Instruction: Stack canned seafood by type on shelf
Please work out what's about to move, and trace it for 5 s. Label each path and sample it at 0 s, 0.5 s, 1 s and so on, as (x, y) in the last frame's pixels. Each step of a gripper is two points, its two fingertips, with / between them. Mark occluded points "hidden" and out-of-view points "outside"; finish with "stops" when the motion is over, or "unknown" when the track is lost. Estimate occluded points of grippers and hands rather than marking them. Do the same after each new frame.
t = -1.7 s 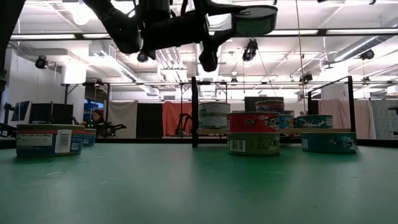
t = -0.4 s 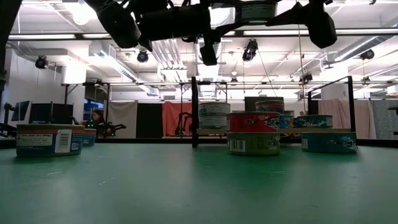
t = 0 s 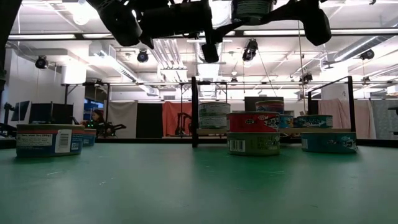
white and blue labelled can: (252, 7) (252, 8) (251, 8) (260, 10) (283, 35) (294, 71) (297, 76) (304, 81) (303, 88) (303, 93) (302, 97)
robot's left gripper: (249, 16)/outside (249, 12)/outside (250, 15)/outside (248, 16)/outside outside outside outside outside outside outside outside
robot's right gripper: (260, 20)/(258, 9) (257, 26)/(253, 8) (253, 27)/(249, 13) (257, 16)/(256, 6) (286, 39)/(287, 37) (300, 78)/(301, 75) (305, 75)/(305, 72) (306, 84)/(304, 80) (304, 90)/(303, 85) (304, 96)/(302, 90) (303, 98)/(302, 93)

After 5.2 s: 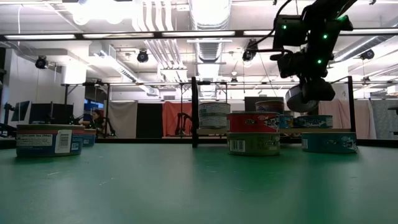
white and blue labelled can: (302, 98) (303, 104) (302, 104) (302, 106) (301, 108) (300, 111) stops
robot's right gripper: (304, 101)/(302, 95) (305, 106)/(302, 101) (304, 107)/(301, 101) (305, 111)/(301, 101) (305, 110)/(302, 100) (305, 105)/(303, 96) (308, 105)/(308, 97) (300, 93)/(303, 89) (299, 97)/(299, 97) (303, 102)/(303, 102) (300, 104)/(300, 104)

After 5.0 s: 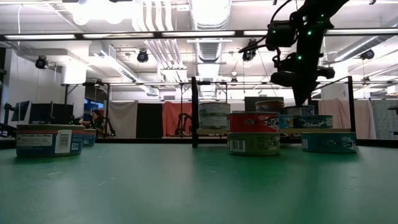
robot's left gripper: outside outside outside (149, 19)/(150, 7) (148, 46)/(150, 31) (145, 50)/(146, 30) (162, 53)/(165, 31) (179, 62)/(185, 40) (202, 53)/(207, 34) (198, 60)/(202, 45) (197, 61)/(200, 47)
robot's right gripper: (299, 105)/(299, 105) (296, 104)/(296, 104) (290, 86)/(290, 86) (284, 64)/(284, 64) (291, 56)/(291, 56) (304, 55)/(304, 55) (322, 71)/(322, 71) (353, 100)/(353, 100) (368, 99)/(368, 99) outside (386, 87)/(386, 87)

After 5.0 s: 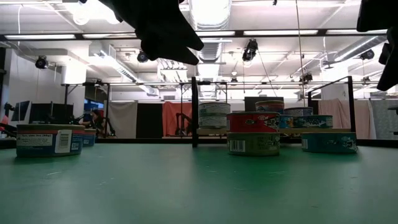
teal skipjack tuna can: (329, 142) (329, 142) (329, 142) (329, 142) (329, 142) (330, 142) (338, 144) (351, 145) (361, 147) (361, 147) (356, 147)
robot's left gripper: (197, 61)/(200, 48) (195, 64)/(198, 51) (202, 54)/(207, 43) (207, 45)/(213, 34) (208, 44)/(213, 34) (208, 43)/(213, 34) (208, 43)/(213, 34) (207, 44)/(211, 34) (221, 33)/(227, 16) (230, 40)/(239, 17) (225, 31)/(232, 0)
robot's right gripper: (386, 87)/(386, 87) (364, 83)/(364, 83) (338, 87)/(338, 87) (341, 110)/(341, 110) (335, 120)/(335, 120) (346, 136)/(346, 136) (367, 137)/(367, 137) (356, 91)/(356, 91) (379, 96)/(379, 96) (387, 124)/(387, 124) (391, 137)/(391, 137)

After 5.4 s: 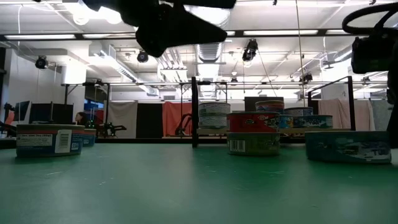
teal skipjack tuna can: (348, 147) (346, 147) (345, 147) (345, 147) (344, 147) (342, 148) (340, 149) (340, 149) (339, 149) (337, 149) (336, 148)
robot's left gripper: (224, 33)/(230, 2) (225, 54)/(232, 31) (226, 53)/(233, 29) (228, 47)/(236, 22) (230, 43)/(238, 16) (230, 42)/(238, 13) (249, 35)/(260, 10) (293, 86)/(293, 86) (309, 116)/(309, 116) (300, 125)/(300, 125) (297, 129)/(297, 129)
robot's right gripper: (395, 147)/(395, 147) (379, 136)/(379, 136) (348, 127)/(348, 127) (348, 125)/(348, 125) (342, 121)/(342, 121) (338, 130)/(338, 130) (371, 102)/(371, 102) outside (397, 127)/(397, 127) (392, 116)/(397, 131) (367, 110)/(379, 143)

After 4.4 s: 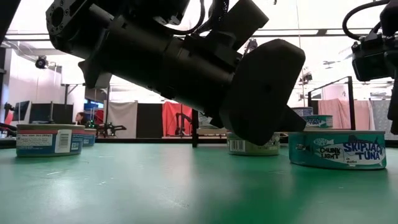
teal skipjack tuna can: (337, 149) (336, 148) (334, 145) (329, 133) (304, 127) (276, 126) (275, 125) (265, 124) (248, 124) (249, 124) (262, 102)
robot's left gripper: (300, 125)/(300, 125) (298, 128)/(298, 128) (295, 132)/(295, 132) (290, 139)/(290, 139) (287, 148)/(287, 148) (288, 143)/(288, 143) (284, 147)/(284, 147) (280, 150)/(280, 150) (279, 150)/(279, 150) (278, 145)/(278, 145) (257, 124)/(257, 124)
robot's right gripper: outside (369, 108)/(380, 139) (352, 117)/(367, 155) (334, 116)/(347, 157) (322, 122)/(331, 149) (326, 110)/(319, 116) (296, 100)/(282, 101) (285, 94)/(274, 102) (277, 85)/(273, 100) (255, 118)/(259, 116) (258, 102)/(259, 102)

